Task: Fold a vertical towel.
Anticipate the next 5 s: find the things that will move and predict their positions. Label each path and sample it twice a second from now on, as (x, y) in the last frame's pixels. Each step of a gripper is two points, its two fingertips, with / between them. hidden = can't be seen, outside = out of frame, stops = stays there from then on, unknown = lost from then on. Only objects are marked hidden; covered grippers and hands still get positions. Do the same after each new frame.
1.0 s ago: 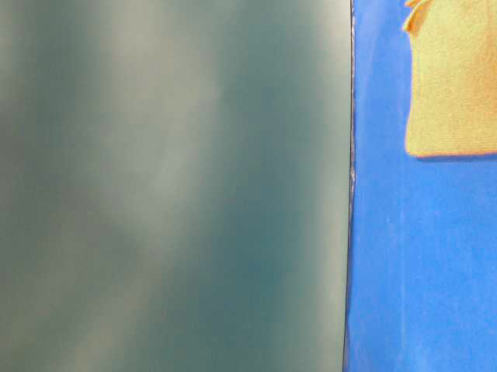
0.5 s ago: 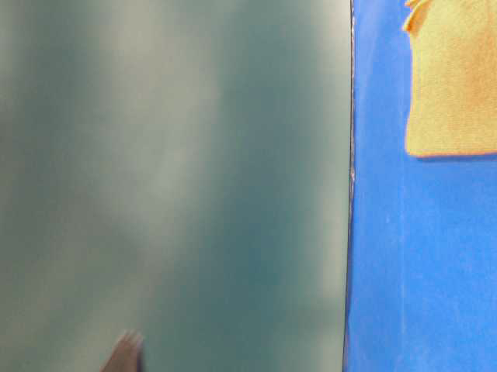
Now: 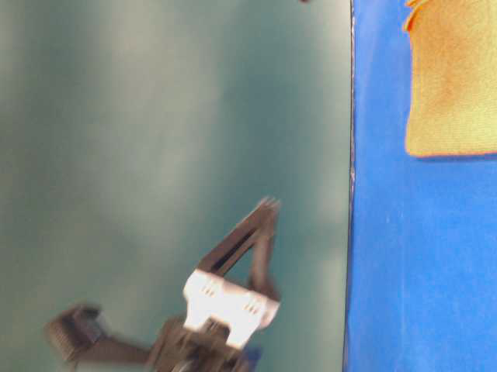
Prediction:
orange towel: (454, 77) (454, 78) (454, 79) (449, 82) (431, 89) (410, 94) (402, 88) (435, 85) (467, 84) stops
left gripper: (267, 200)/(277, 203) (385, 148)/(394, 152) (417, 139)/(424, 143) (411, 151)/(417, 154) (371, 157)/(376, 160) (321, 162)/(327, 166) (324, 164)/(331, 167) (415, 167)/(418, 175) (495, 171)/(495, 183) (491, 174)/(495, 185) (440, 188)/(450, 200)
right gripper: (303, 1)/(308, 0) (404, 16)/(410, 9) (422, 20)/(428, 13) (411, 23)/(416, 17) (374, 34)/(379, 28) (326, 43)/(331, 37) (310, 12)/(316, 9) outside outside outside outside

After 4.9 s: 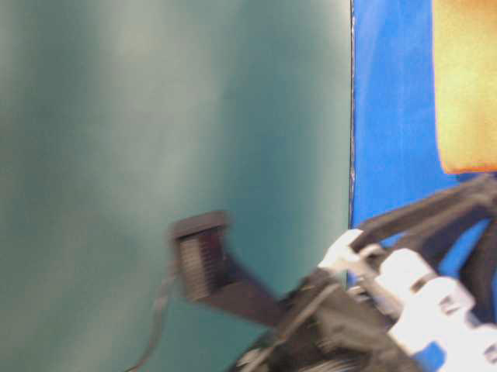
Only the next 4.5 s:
left gripper: (488, 177)/(495, 186) (277, 226)/(290, 246) outside outside outside outside outside outside outside outside

